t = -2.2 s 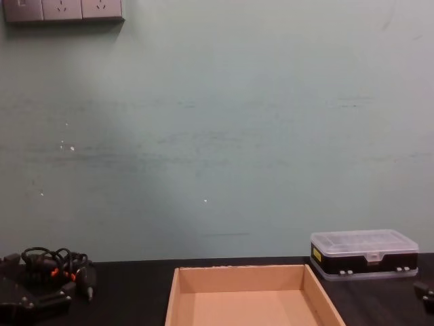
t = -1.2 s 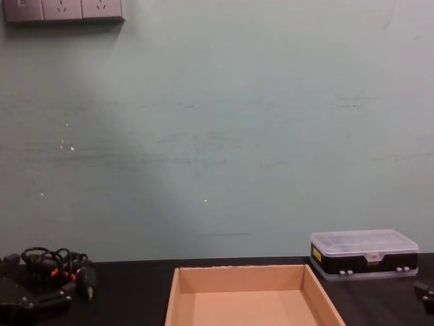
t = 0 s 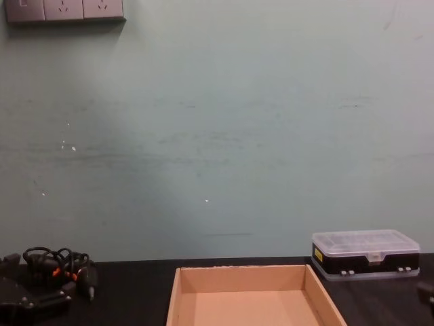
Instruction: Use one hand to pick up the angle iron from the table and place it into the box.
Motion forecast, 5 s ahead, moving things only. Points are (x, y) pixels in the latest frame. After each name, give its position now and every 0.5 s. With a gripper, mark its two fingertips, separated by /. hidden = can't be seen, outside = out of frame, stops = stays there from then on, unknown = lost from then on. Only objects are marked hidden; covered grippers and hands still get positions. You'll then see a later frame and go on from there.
grey metal angle bracket: hidden hidden hidden hidden hidden hidden hidden hidden (362, 296) (328, 285) (285, 272)
robot's right gripper: (424, 290)/outside outside outside outside outside outside outside outside (368, 305)/(382, 293) (315, 264)/(327, 255) (275, 265)/(286, 256)

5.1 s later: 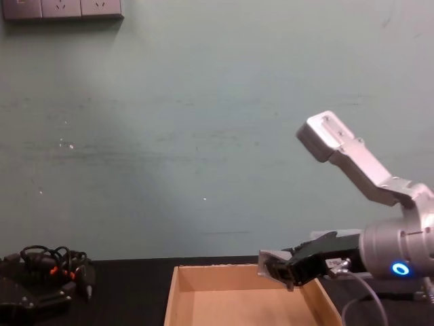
grey metal angle bracket: (276, 269) (271, 275) (267, 277) (264, 280) (263, 281) (263, 281) (263, 281) (263, 283) (265, 291) (267, 299) (268, 306)
robot's right gripper: (271, 267)/(282, 259) (267, 275)/(278, 267) (262, 276)/(273, 267) (260, 281)/(270, 273) (259, 283)/(269, 274) (259, 283)/(270, 274) (259, 282)/(270, 273) (259, 282)/(270, 273) (250, 289)/(276, 268) (247, 293)/(281, 264) (248, 277)/(283, 248)

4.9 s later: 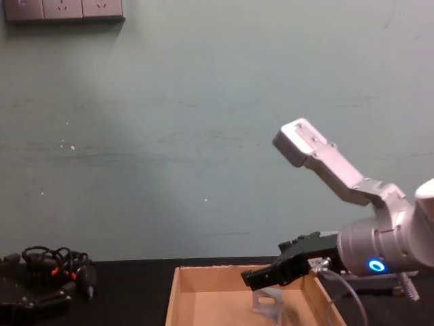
robot's right gripper: (246, 280)/(281, 251) (261, 271)/(298, 240) (282, 276)/(321, 242) (301, 317)/(338, 273) outside/(351, 314) outside outside outside outside outside outside

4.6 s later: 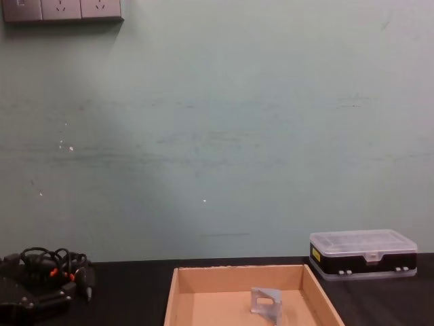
grey metal angle bracket: hidden hidden hidden hidden hidden (277, 294) (261, 288) (252, 292) (247, 298) (245, 308) (245, 321)
robot's right gripper: outside outside outside outside outside (268, 310)/(288, 289) (248, 299)/(268, 282) (242, 305)/(262, 288) (235, 311)/(254, 295) (231, 313)/(255, 293) (227, 319)/(263, 288)

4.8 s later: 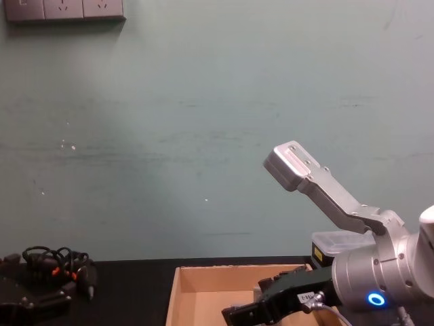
robot's right gripper: (227, 318)/(261, 289) (227, 313)/(264, 282) (234, 299)/(273, 265) outside/(301, 286) outside outside outside outside outside outside outside

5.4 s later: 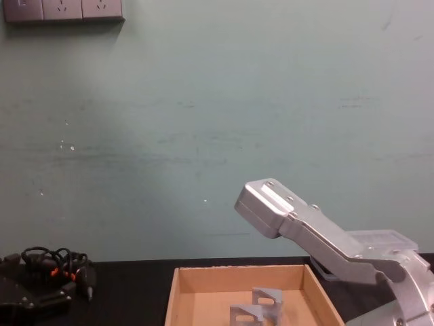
grey metal angle bracket: hidden hidden hidden (298, 306) (295, 312) (293, 319) (294, 323) stops
robot's right gripper: outside outside (256, 278)/(277, 266) (276, 292)/(297, 283) (279, 301)/(300, 292) (275, 304)/(303, 291) (266, 308)/(312, 287) (272, 279)/(318, 259) (303, 263)/(355, 239) (308, 272)/(362, 248) (308, 272)/(362, 247)

